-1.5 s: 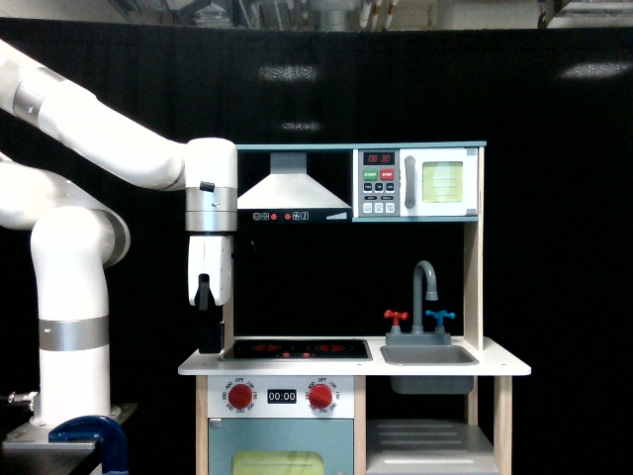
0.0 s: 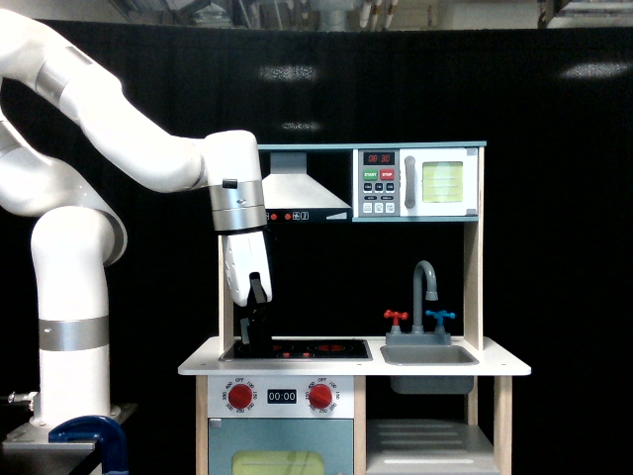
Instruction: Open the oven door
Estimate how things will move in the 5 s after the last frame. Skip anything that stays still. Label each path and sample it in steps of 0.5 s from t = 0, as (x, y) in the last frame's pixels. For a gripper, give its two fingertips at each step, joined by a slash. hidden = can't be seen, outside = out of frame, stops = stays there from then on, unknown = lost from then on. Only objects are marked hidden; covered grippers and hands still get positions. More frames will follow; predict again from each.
gripper: (251, 331)/(264, 343) (295, 308)/(328, 317) (324, 292)/(370, 308) (360, 279)/(412, 288) (378, 267)/(431, 273) (385, 254)/(436, 259) (389, 226)/(437, 231) (391, 204)/(437, 208) (391, 187)/(436, 191) (389, 182)/(434, 187) (403, 187)/(414, 188)

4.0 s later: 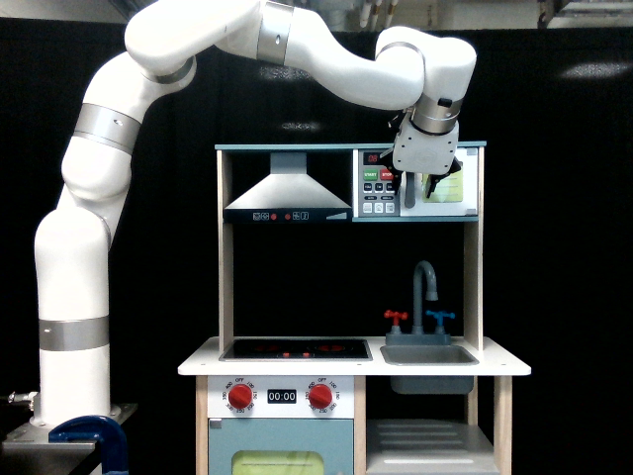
white toy microwave oven door: (439, 182) (439, 182) (439, 182) (439, 182) (446, 182) (454, 181) (461, 181) stops
gripper: (391, 187)/(436, 191) (389, 182)/(434, 187) (403, 187)/(414, 188) (411, 189)/(411, 189) (426, 191)/(426, 191) (446, 190)/(446, 190) (460, 188)/(460, 188) (468, 185)/(468, 185) (454, 180)/(491, 184) (432, 189)/(483, 195) (406, 214)/(460, 220)

